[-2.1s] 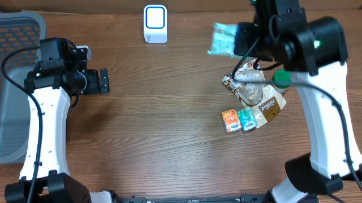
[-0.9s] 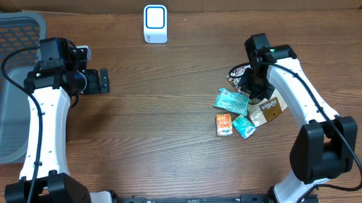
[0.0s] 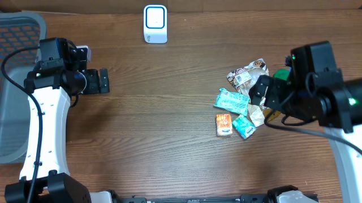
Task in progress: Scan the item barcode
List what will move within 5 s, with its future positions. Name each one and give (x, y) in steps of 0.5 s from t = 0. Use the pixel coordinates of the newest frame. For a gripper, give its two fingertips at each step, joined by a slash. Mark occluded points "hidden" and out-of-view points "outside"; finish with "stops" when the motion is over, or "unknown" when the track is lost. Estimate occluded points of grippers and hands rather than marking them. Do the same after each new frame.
robot's left gripper: (79, 84)/(108, 82) (79, 84)/(108, 82) (79, 84)/(108, 82) (79, 84)/(108, 81) (79, 84)/(108, 82) (79, 84)/(108, 82) (79, 84)/(108, 82) (79, 84)/(108, 82) (75, 78)/(107, 77) (79, 76)/(116, 80) (84, 97)/(120, 101)
robot's right gripper: (252, 100)/(286, 109) (254, 101)/(288, 109) (253, 87)/(286, 86) (255, 110)/(285, 106) (247, 119)/(274, 112) stops

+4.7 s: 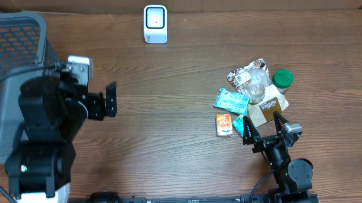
robot's left gripper: (77, 82)/(115, 86) (87, 94)/(122, 99) (95, 107)/(128, 112) (99, 114)/(131, 119) (101, 117)/(132, 122) stops

